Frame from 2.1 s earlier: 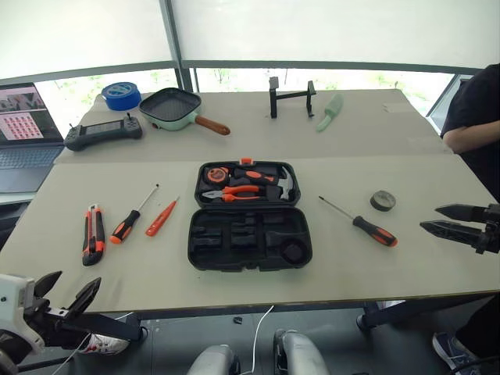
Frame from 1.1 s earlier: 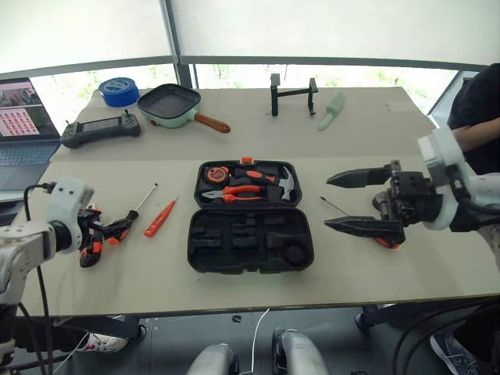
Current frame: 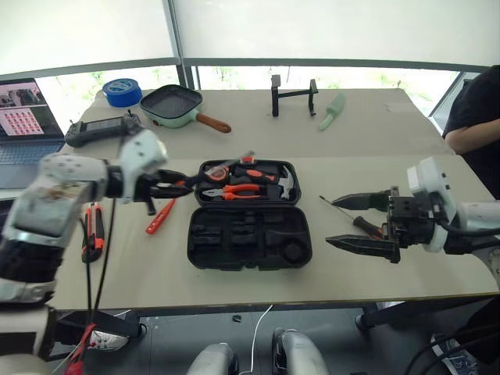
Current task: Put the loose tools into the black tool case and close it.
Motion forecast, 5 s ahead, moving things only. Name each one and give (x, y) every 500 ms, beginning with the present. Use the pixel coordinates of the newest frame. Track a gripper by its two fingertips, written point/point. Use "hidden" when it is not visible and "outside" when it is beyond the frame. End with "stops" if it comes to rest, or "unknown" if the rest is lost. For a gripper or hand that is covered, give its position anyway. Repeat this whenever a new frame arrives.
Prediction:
black and orange flathead screwdriver: (211, 172) (244, 213) (239, 210) (242, 210) (245, 209) (245, 210) (245, 212) (244, 212) (244, 212) (245, 212) (248, 213)
left gripper: (187, 177)/(193, 190) (226, 209)/(223, 220) (225, 209)/(223, 226) (231, 207)/(227, 222) (237, 205)/(232, 216) (241, 203)/(237, 210) (239, 209)/(235, 217) (246, 206)/(241, 212) (246, 206)/(242, 213) (248, 207)/(243, 213) (251, 208)/(247, 215)
right gripper: (331, 203)/(325, 240) (337, 209)/(328, 244) (337, 209)/(326, 242) (336, 209)/(324, 242) (334, 209)/(323, 242) (334, 209)/(322, 243) (334, 209)/(321, 243) (333, 212)/(321, 246) (333, 212)/(321, 245) stops

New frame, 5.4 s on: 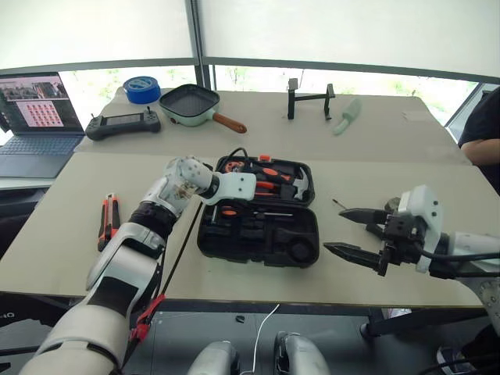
black and orange flathead screwdriver: (250, 213) (243, 213) (239, 213) stops
black and orange Phillips screwdriver: (361, 223) (361, 223) (352, 222) (307, 213) (271, 222) (264, 221) (257, 221) stops
left gripper: (253, 209)/(249, 216) (246, 201)/(241, 227) (237, 200)/(231, 238) (220, 205)/(215, 245) (214, 207)/(210, 245) (215, 204)/(211, 242) (216, 202)/(212, 239) (205, 200)/(206, 235) (177, 198)/(188, 228) (84, 240)/(115, 255) (130, 218)/(151, 231)
right gripper: (338, 213)/(323, 245) (366, 219)/(348, 241) (369, 223)/(353, 240) (328, 212)/(321, 227) (288, 216)/(290, 229) (273, 216)/(276, 227) (258, 216)/(263, 226) (250, 208)/(253, 218) (253, 188)/(250, 200) (277, 190)/(277, 228) (280, 197)/(274, 235)

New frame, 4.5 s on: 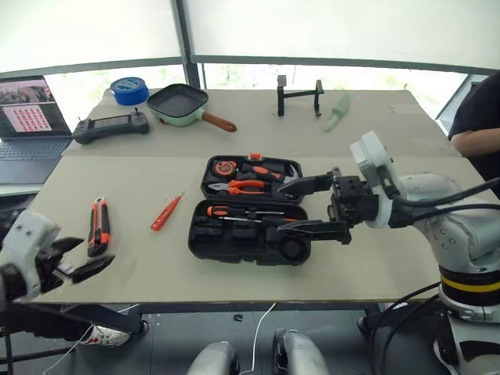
orange voltage tester pen: (161, 218) (158, 218) (152, 213) (214, 218) (217, 227) stops
left gripper: (84, 240)/(115, 255) (130, 218)/(151, 231) (150, 206)/(159, 212) (213, 211)/(214, 223) (218, 220)/(216, 229) (227, 200)/(223, 223) (225, 216)/(222, 224) (225, 214)/(223, 218) (229, 211)/(226, 216) (221, 216)/(219, 222) (204, 197)/(207, 209)
right gripper: (277, 190)/(277, 228) (280, 197)/(274, 235) (291, 202)/(281, 238) (309, 209)/(298, 243) (306, 213)/(293, 245) (305, 213)/(292, 246) (306, 213)/(293, 246) (306, 213)/(293, 246) (307, 214)/(294, 246) (306, 213)/(293, 245) (303, 207)/(291, 240)

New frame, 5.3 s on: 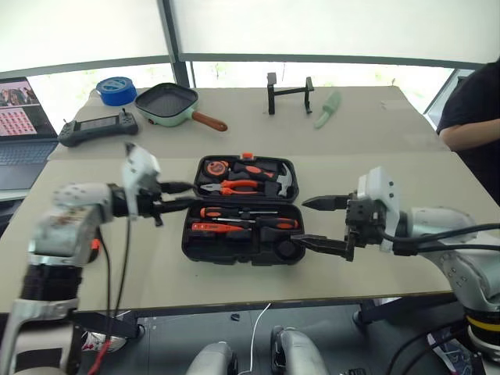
orange and black utility knife: (93, 235) (92, 235) (91, 235) (115, 212) (182, 203) (228, 245) (229, 247) (229, 248) (233, 247) (232, 248) (237, 247)
left gripper: (195, 186)/(200, 202) (138, 198)/(155, 211) (106, 218)/(128, 224) (111, 209)/(132, 212) (174, 200)/(181, 211) (220, 233)/(215, 255) (220, 224)/(215, 248) (207, 230)/(204, 240) (208, 235)/(204, 240) (220, 234)/(216, 238) (213, 237)/(208, 242)
right gripper: (302, 204)/(290, 237) (286, 200)/(278, 238) (272, 205)/(268, 245) (271, 210)/(268, 251) (288, 217)/(281, 257) (300, 221)/(287, 259) (305, 217)/(291, 254) (304, 218)/(290, 254) (303, 217)/(289, 253) (302, 216)/(289, 252) (302, 222)/(289, 257)

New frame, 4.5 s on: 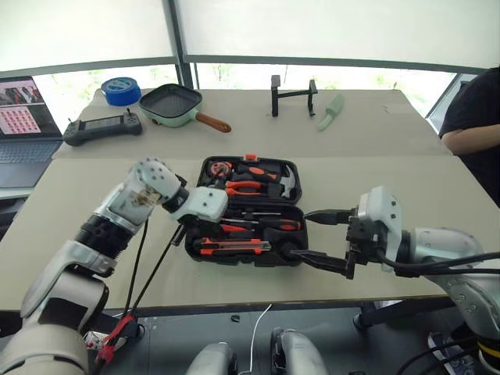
black electrical tape roll: hidden (382, 201) (382, 201) (382, 201) (382, 201) (380, 200) (377, 200) (346, 204) (301, 228) (290, 245) (290, 247)
left gripper: (220, 234)/(216, 238) (213, 237)/(208, 242) (221, 213)/(217, 228) (228, 189)/(226, 214) (234, 190)/(231, 224) (237, 203)/(233, 244) (237, 202)/(233, 245) (232, 211)/(229, 253) (231, 222)/(227, 264) (235, 219)/(231, 261) (205, 216)/(206, 244)
right gripper: (302, 216)/(289, 252) (302, 222)/(289, 257) (333, 226)/(316, 257) (364, 231)/(342, 257) (381, 212)/(358, 234) (380, 193)/(361, 210) (371, 195)/(360, 206) (345, 202)/(337, 212) (301, 230)/(294, 241) (287, 242)/(286, 262) (308, 229)/(307, 245)

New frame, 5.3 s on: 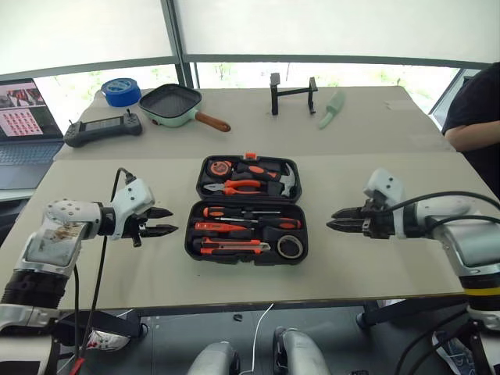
black tool case: (248, 214) (253, 213) (265, 238) (264, 242) (266, 243) (265, 236) (271, 211) (274, 212) (276, 226) (279, 230) (287, 231)
black and orange flathead screwdriver: (239, 213) (243, 214) (253, 239) (252, 244) (254, 244) (254, 240) (259, 221) (260, 213) hidden hidden hidden
black and orange Phillips screwdriver: (257, 223) (267, 223) (279, 250) (279, 255) (281, 255) (279, 250) (284, 228) (285, 221) hidden hidden hidden
orange voltage tester pen: (220, 228) (228, 230) (236, 257) (236, 263) (238, 263) (237, 257) (243, 234) (245, 226) hidden hidden hidden
orange and black utility knife: (228, 248) (239, 250) (248, 280) (247, 287) (249, 287) (248, 280) (254, 252) (253, 244) hidden hidden hidden
black electrical tape roll: (290, 247) (299, 246) (316, 279) (313, 286) (315, 287) (314, 279) (318, 249) (315, 242) hidden hidden hidden
left gripper: (173, 213)/(179, 227) (195, 222)/(194, 227) (197, 250)/(196, 256) (195, 245)/(194, 249) (215, 201)/(214, 206) (214, 199)/(213, 203) (213, 182)/(213, 187) (213, 189)/(214, 193) (210, 196)/(216, 204) (227, 187)/(228, 191) (236, 222)/(236, 226)
right gripper: (331, 216)/(327, 224) (312, 223)/(313, 227) (334, 251)/(334, 257) (339, 240)/(338, 244) (317, 195)/(318, 199) (315, 199)/(315, 204) (322, 183)/(322, 189) (331, 189)/(328, 194) (334, 233)/(330, 241) (316, 271)/(316, 274) (335, 229)/(334, 233)

